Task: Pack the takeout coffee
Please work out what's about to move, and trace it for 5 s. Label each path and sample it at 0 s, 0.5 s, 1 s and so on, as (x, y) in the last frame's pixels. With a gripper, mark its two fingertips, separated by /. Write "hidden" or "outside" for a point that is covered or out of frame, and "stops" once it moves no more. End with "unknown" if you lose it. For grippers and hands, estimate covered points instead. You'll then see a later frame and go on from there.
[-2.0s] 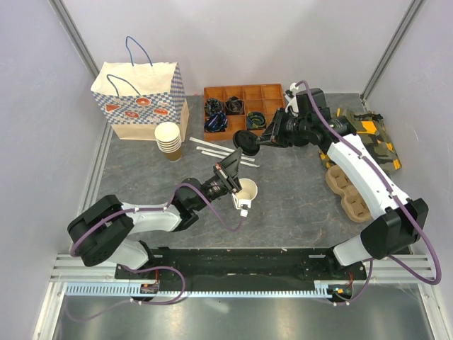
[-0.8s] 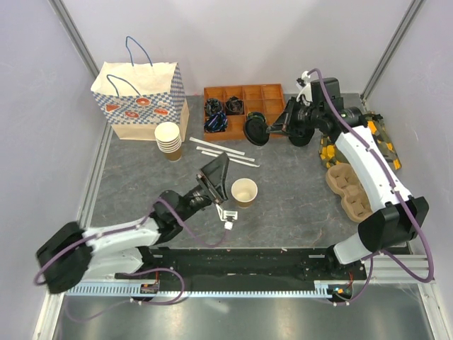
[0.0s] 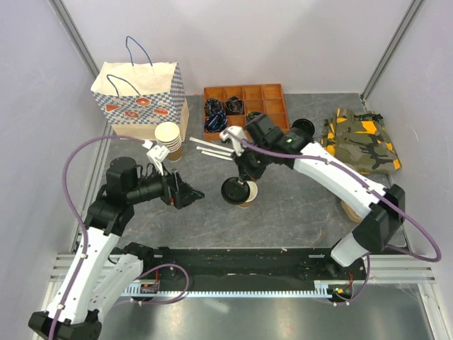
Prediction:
black cup lid: (235, 191) (240, 191) (242, 188) (245, 190) (243, 189) (244, 190) (246, 187) (245, 185) (246, 186) (246, 188) (246, 190)
robot's left gripper: (190, 186)/(203, 193) (196, 206)/(205, 207) (200, 202)/(208, 201) (202, 202)/(209, 201) (203, 202)/(209, 201) stops
robot's right gripper: (241, 179)/(241, 179) (243, 181)/(243, 181) (247, 176)/(247, 176) (248, 180)/(248, 180) (247, 179)/(247, 179) (247, 180)/(247, 180) (251, 177)/(251, 177) (248, 174)/(248, 174) (250, 174)/(250, 174) (250, 176)/(250, 176) (248, 179)/(252, 173)

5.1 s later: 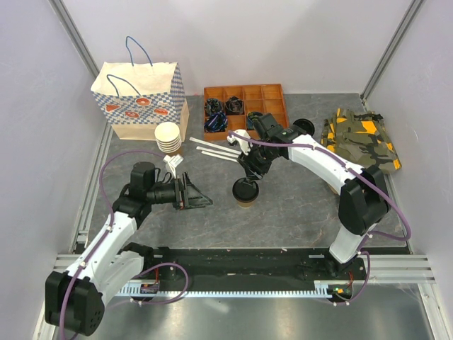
robot's left gripper: (205, 204)/(212, 202) (211, 196)/(216, 195) (229, 195)/(229, 195) (234, 190)/(234, 190) (239, 186)/(239, 186) (240, 194)/(240, 194) (237, 197)/(237, 197) (239, 195)/(239, 195) (238, 194)/(239, 195) (245, 184)/(247, 186) (250, 185)/(251, 185)
robot's right gripper: (248, 180)/(252, 172) (248, 172)/(251, 167) (244, 187)/(244, 187) (247, 192)/(247, 192) (247, 192)/(247, 192) (247, 192)/(247, 192) (247, 192)/(247, 192) (246, 191)/(246, 191) (246, 190)/(246, 190) (246, 179)/(246, 179) (260, 168)/(261, 168)

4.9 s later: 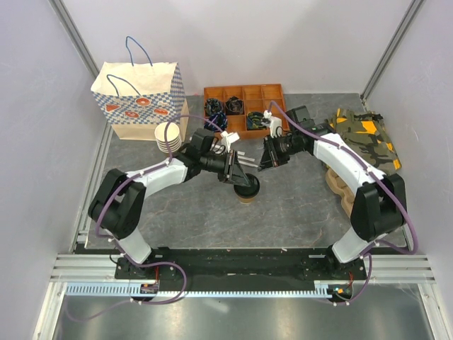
robot's left gripper: (249, 184)/(250, 184) (249, 186)/(249, 186) (248, 186)/(248, 186) (248, 187)/(248, 187) (248, 187)/(248, 187) (247, 187)/(247, 187) (247, 177)/(248, 177) (227, 175)/(230, 175) (236, 184)/(236, 184) (240, 180)/(240, 180) (241, 184)/(241, 184)
robot's right gripper: (259, 169)/(259, 169) (257, 174)/(259, 173) (252, 172)/(254, 170) (253, 179)/(254, 178) (249, 173)/(250, 172) (249, 176)/(249, 176) (248, 169)/(250, 167) (244, 183)/(245, 182) (243, 187)/(243, 187) stops

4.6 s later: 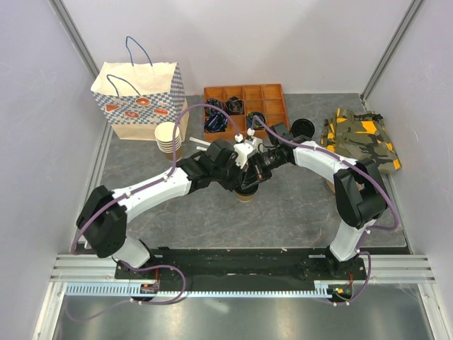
robot's left gripper: (241, 183)/(241, 183) (241, 184)/(241, 184) (242, 178)/(242, 178) (241, 182)/(241, 182) (243, 189)/(243, 189) (239, 192)/(239, 192) (238, 175)/(239, 175) (237, 175)/(237, 175) (239, 173)/(239, 173) (230, 169)/(239, 175) (216, 183)/(226, 191)
robot's right gripper: (243, 187)/(243, 187) (242, 187)/(242, 187) (241, 179)/(241, 179) (243, 182)/(243, 182) (243, 182)/(243, 182) (242, 183)/(243, 183) (242, 183)/(243, 183) (243, 183)/(243, 184) (242, 181)/(243, 182) (249, 170)/(250, 170) (270, 177)/(277, 175)

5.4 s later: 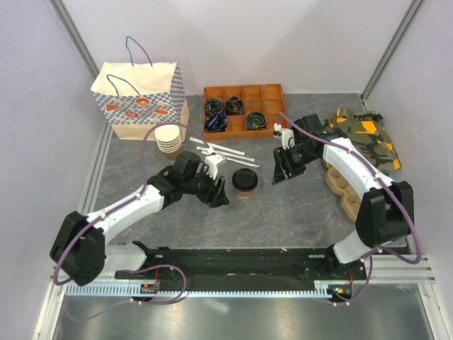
black cup lid: (245, 180) (245, 180) (255, 176) (267, 166) (272, 161) (270, 156) (268, 145) (269, 140) stops
brown paper cup: (245, 183) (245, 183) (254, 180) (266, 171) (271, 166) (269, 161) (267, 150) (268, 144) stops
robot's left gripper: (220, 194)/(228, 201) (230, 187)/(235, 197) (243, 185)/(247, 191) (256, 172)/(261, 177) (258, 169)/(264, 174) (255, 167)/(260, 170) (255, 151)/(260, 155) (252, 151)/(260, 155) (238, 152)/(249, 162) (188, 169)/(200, 185) (178, 187)/(190, 202)
robot's right gripper: (273, 183)/(280, 180) (275, 181)/(282, 179) (278, 177)/(285, 176) (284, 176)/(292, 176) (281, 180)/(287, 181) (275, 173)/(280, 175) (273, 159)/(278, 160) (274, 155)/(279, 157) (278, 148)/(292, 146) (300, 178)/(320, 167) (344, 195)/(354, 188)

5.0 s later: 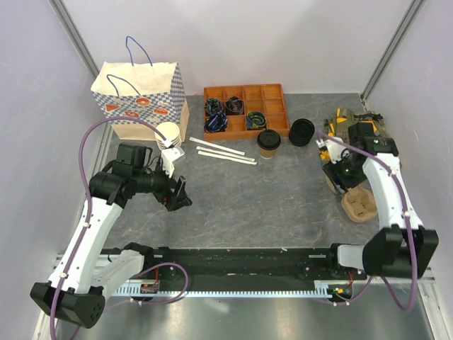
cardboard cup carrier: (352, 193) (352, 193) (352, 193) (352, 193) (351, 193) (350, 191) (348, 192) (339, 196) stops
robot's left gripper: (179, 187)/(191, 201) (179, 182)/(191, 197) (181, 178)/(193, 192) (181, 176)/(193, 190) (182, 175)/(194, 188) (183, 175)/(194, 189) (183, 174)/(195, 188) (190, 176)/(200, 188) (193, 178)/(202, 189) stops
robot's right gripper: (338, 194)/(349, 186) (346, 197)/(353, 195) (343, 194)/(349, 193) (343, 196)/(349, 195) (346, 196)/(346, 196) (349, 192)/(349, 192) (354, 187)/(354, 187) (347, 186)/(350, 186) (326, 193)/(331, 190) (325, 194)/(328, 191) (325, 192)/(325, 192)

